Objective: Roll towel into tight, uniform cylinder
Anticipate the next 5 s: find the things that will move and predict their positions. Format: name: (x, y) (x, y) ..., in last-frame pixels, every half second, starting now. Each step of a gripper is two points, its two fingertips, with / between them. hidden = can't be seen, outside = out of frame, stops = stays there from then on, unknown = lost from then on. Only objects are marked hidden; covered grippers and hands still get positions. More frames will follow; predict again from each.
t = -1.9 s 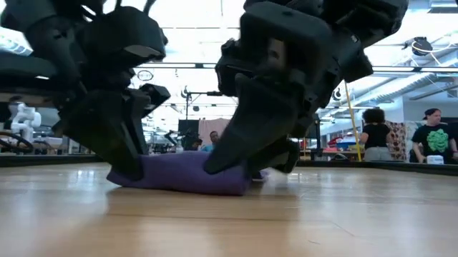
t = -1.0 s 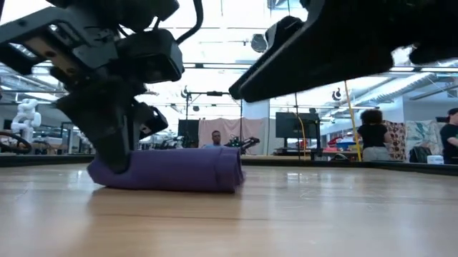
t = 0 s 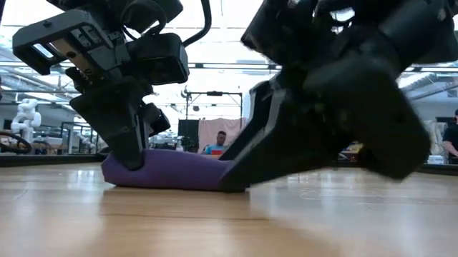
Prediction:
purple towel: (175, 170) (172, 168) (162, 169) (160, 171) (157, 172) (145, 168) (141, 167) (140, 167) (140, 169) (145, 170) (147, 168)
robot's left gripper: (139, 171)/(136, 169) (137, 169)/(118, 162) (147, 106)/(114, 92) (121, 143)/(75, 160) (111, 183)/(97, 193) (78, 175)/(75, 176) (75, 179)/(72, 179) (79, 179)/(74, 179) (77, 180)/(71, 179) (88, 178)/(83, 178) (124, 138)/(102, 135)
robot's right gripper: (221, 185)/(218, 170) (217, 191)/(220, 185) (222, 204)/(224, 206) (212, 192)/(216, 198) (208, 182)/(213, 192) (221, 137)/(217, 138) (205, 121)/(203, 113) (191, 160)/(191, 145) (179, 161)/(177, 140) (185, 188)/(189, 172) (198, 201)/(200, 199)

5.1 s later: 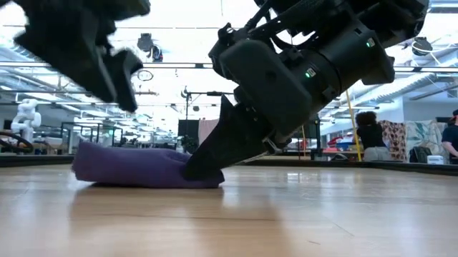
purple towel: (147, 167) (142, 168) (144, 170) (117, 169) (91, 167) (88, 165) (138, 164) (154, 166) (154, 167) (157, 164) (164, 164)
robot's left gripper: (131, 115)/(108, 107) (124, 141)/(100, 152) (110, 183)/(98, 195) (88, 159)/(83, 160) (42, 159)/(35, 159) (56, 154)/(50, 154) (139, 134)/(135, 137) (99, 137)/(89, 143) (129, 177)/(120, 185) (128, 163)/(123, 168) (100, 119)/(84, 127)
robot's right gripper: (198, 203)/(199, 202) (184, 186)/(185, 186) (191, 160)/(192, 160) (194, 160)/(188, 141) (142, 150)/(151, 136) (146, 184)/(154, 174) (224, 191)/(225, 191) (217, 182)/(218, 185) (222, 180)/(224, 184) (207, 177)/(210, 180) (208, 176)/(211, 179)

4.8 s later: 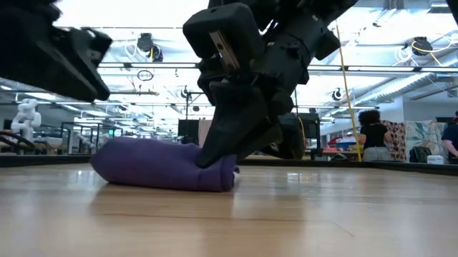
purple towel: (164, 164) (164, 164) (167, 165) (168, 167) (156, 166) (146, 166) (146, 164) (147, 164) (146, 164) stops
robot's left gripper: (107, 99)/(95, 100) (126, 128)/(99, 155) (142, 149)/(115, 175) (125, 179)/(122, 182) (112, 176)/(110, 177) (99, 180)/(97, 181) (108, 162)/(98, 167) (108, 80)/(89, 78) (113, 143)/(92, 157) (119, 182)/(108, 192) (108, 162)/(106, 163)
robot's right gripper: (209, 177)/(212, 180) (208, 177)/(211, 180) (208, 177)/(211, 179) (205, 145)/(214, 156) (181, 139)/(185, 126) (179, 169)/(187, 154) (186, 190)/(188, 188) (190, 188)/(193, 191) (189, 176)/(192, 181) (185, 164)/(191, 175) (225, 128)/(221, 127)

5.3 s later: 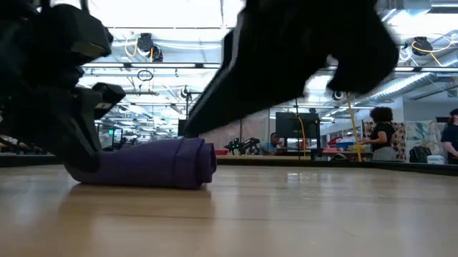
purple towel: (143, 165) (148, 165) (148, 166) (142, 165) (138, 165) (149, 165) (158, 166) (162, 164) (158, 165) (154, 164) (152, 160)
robot's left gripper: (98, 167)/(96, 167) (107, 172)/(105, 173) (107, 174)/(105, 174) (109, 173)/(107, 173) (114, 96)/(97, 94) (124, 140)/(94, 158) (130, 175)/(126, 177) (131, 175)/(127, 176) (122, 180)/(117, 180) (128, 179)/(119, 178) (133, 103)/(109, 87)
robot's right gripper: (190, 129)/(191, 120) (185, 155)/(187, 139) (188, 166)/(191, 140) (186, 182)/(189, 173) (186, 183)/(187, 185) (191, 177)/(194, 183) (197, 164)/(200, 175) (210, 141)/(207, 133) (210, 176)/(211, 156) (207, 189)/(209, 184) (211, 192)/(214, 194)

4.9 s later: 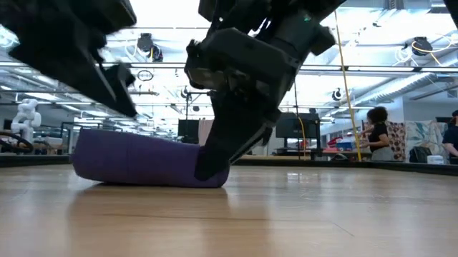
purple towel: (150, 160) (160, 160) (166, 162) (168, 162) (164, 163) (166, 163) (170, 162) (175, 161) (185, 161) (190, 163) (192, 164)
robot's left gripper: (132, 120)/(109, 108) (128, 133)/(105, 137) (132, 155)/(129, 156) (132, 149)/(130, 147) (127, 160)/(125, 158) (127, 165)/(126, 162) (128, 166)/(126, 162) (134, 114)/(121, 92) (143, 96)/(125, 90) (163, 141)/(149, 146) (149, 174)/(147, 174)
robot's right gripper: (209, 192)/(211, 192) (217, 186)/(220, 191) (216, 181)/(220, 187) (250, 152)/(242, 153) (239, 125)/(229, 114) (203, 159)/(198, 138) (203, 181)/(203, 173) (210, 181)/(211, 183) (220, 167)/(222, 173) (223, 159)/(225, 166) (220, 155)/(223, 170)

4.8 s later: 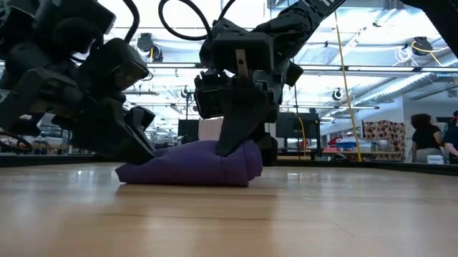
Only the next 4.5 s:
purple towel: (192, 165) (192, 164) (192, 163) (191, 164) (192, 156) (194, 142) (195, 128) (194, 120) (183, 136) (194, 124)
robot's left gripper: (153, 168)/(148, 168) (144, 182)/(143, 181) (140, 178)/(140, 177) (143, 175)/(142, 174) (154, 157)/(153, 156) (153, 124)/(152, 123) (156, 124)/(155, 123) (171, 85)/(171, 85) (158, 113)/(157, 112) (172, 94)/(172, 94)
robot's right gripper: (220, 159)/(223, 170) (223, 146)/(218, 150) (240, 132)/(235, 127) (168, 115)/(168, 115) (191, 153)/(191, 153) (199, 167)/(199, 167) (209, 93)/(209, 93) (219, 131)/(219, 131) (220, 153)/(220, 153) (189, 120)/(189, 120)

